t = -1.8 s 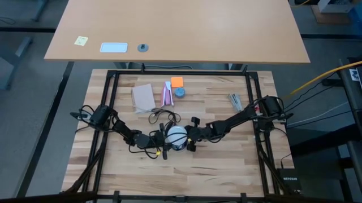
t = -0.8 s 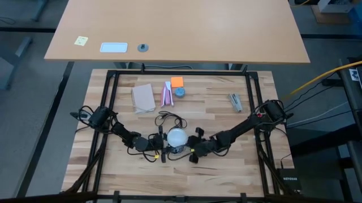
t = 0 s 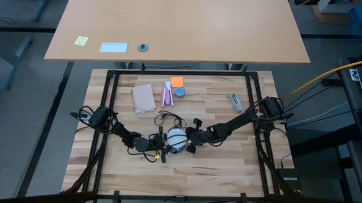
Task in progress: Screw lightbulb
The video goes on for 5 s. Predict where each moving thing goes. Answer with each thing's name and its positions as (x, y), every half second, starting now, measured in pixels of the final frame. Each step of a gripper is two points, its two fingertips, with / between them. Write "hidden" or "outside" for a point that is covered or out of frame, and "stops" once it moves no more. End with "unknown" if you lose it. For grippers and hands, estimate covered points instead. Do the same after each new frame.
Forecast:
white globe lightbulb: (176, 138) (176, 138) (178, 138) (180, 138) (180, 138) (181, 138) (186, 135) (191, 132) (192, 132) (190, 131) (188, 132)
round chrome lamp base: (177, 146) (176, 147) (175, 148) (174, 148) (175, 147) (175, 147) (179, 145) (183, 141) stops
black power cord: (171, 120) (172, 120) (188, 124) (200, 129) (201, 129) (202, 129) (206, 128) (209, 127) stops
robot's left gripper: (178, 140)/(179, 145) (178, 139)/(179, 145) (178, 139)/(178, 145) (177, 139)/(178, 145) (177, 139)/(178, 145) (177, 139)/(178, 145) (182, 136)/(183, 141) (188, 131)/(189, 137) stops
robot's right gripper: (183, 135)/(183, 135) (183, 140)/(183, 140) (184, 150)/(184, 150) (182, 150)/(182, 150) (189, 133)/(189, 133) (189, 139)/(189, 139) (198, 133)/(198, 133) (207, 122)/(207, 122) (201, 116)/(201, 116) (191, 129)/(191, 129) (188, 132)/(188, 132)

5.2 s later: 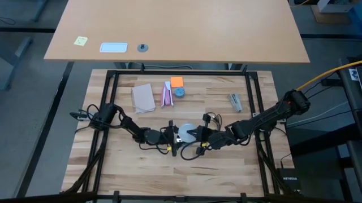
robot's right gripper: (187, 132)/(187, 132) (186, 131)/(186, 130) (186, 128)/(186, 128) (185, 131)/(185, 130) (185, 131)/(185, 131) (186, 130)/(186, 129) (195, 124)/(195, 124) (200, 131)/(200, 131) (223, 114)/(223, 114) (218, 121)/(218, 121) (205, 128)/(205, 128)

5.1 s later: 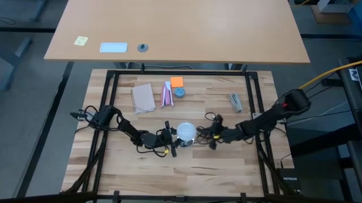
black power cord: (209, 129) (210, 129) (212, 129) (213, 130) (213, 130) (214, 131) (213, 133) (211, 134) (210, 136) stops
robot's right gripper: (201, 130)/(201, 130) (192, 136)/(193, 136) (193, 133)/(193, 133) (194, 144)/(194, 144) (189, 142)/(189, 142) (192, 134)/(192, 134) (199, 125)/(199, 125) (197, 140)/(197, 140) (192, 141)/(192, 140) (191, 127)/(191, 127) (191, 127)/(191, 127)

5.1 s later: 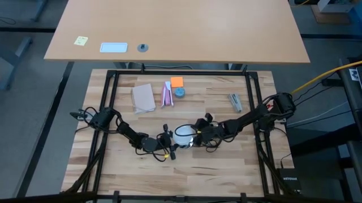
robot's right gripper: (191, 126)/(191, 126) (194, 112)/(194, 112) (188, 127)/(188, 127) (186, 130)/(186, 130) (182, 134)/(182, 134) (182, 134)/(182, 134) (182, 134)/(182, 134) (183, 135)/(183, 135) (185, 133)/(185, 133) stops

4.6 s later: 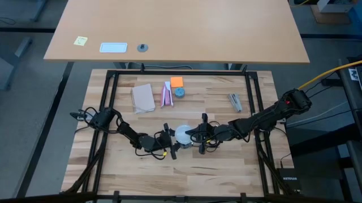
round chrome lamp base: (184, 140) (185, 140) (185, 142) (185, 144) (184, 144) (183, 144) (183, 144) (183, 144) (182, 146) (178, 150) (176, 152)
black power cord: (209, 138) (209, 138) (209, 138) (209, 138) (209, 137) (208, 137) (208, 137) (208, 137) (206, 137) (202, 137) (200, 137)

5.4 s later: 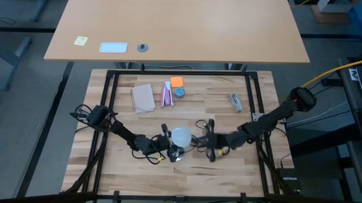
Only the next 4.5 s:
white globe lightbulb: (181, 137) (174, 134) (167, 139) (164, 145) (162, 148) stops
round chrome lamp base: (176, 152) (176, 152) (175, 151) (178, 136) (180, 125) (182, 122) stops
black power cord: (200, 137) (200, 137) (200, 137) (204, 131) (208, 127) stops
robot's left gripper: (186, 134)/(187, 140) (180, 129)/(182, 135) (174, 133)/(176, 140) (169, 141)/(171, 148) (168, 143)/(171, 150) stops
robot's right gripper: (193, 141)/(193, 141) (187, 166)/(187, 166) (171, 165)/(171, 165) (172, 145)/(172, 145) (173, 130)/(173, 130) (173, 129)/(173, 129) (189, 129)/(189, 129) stops

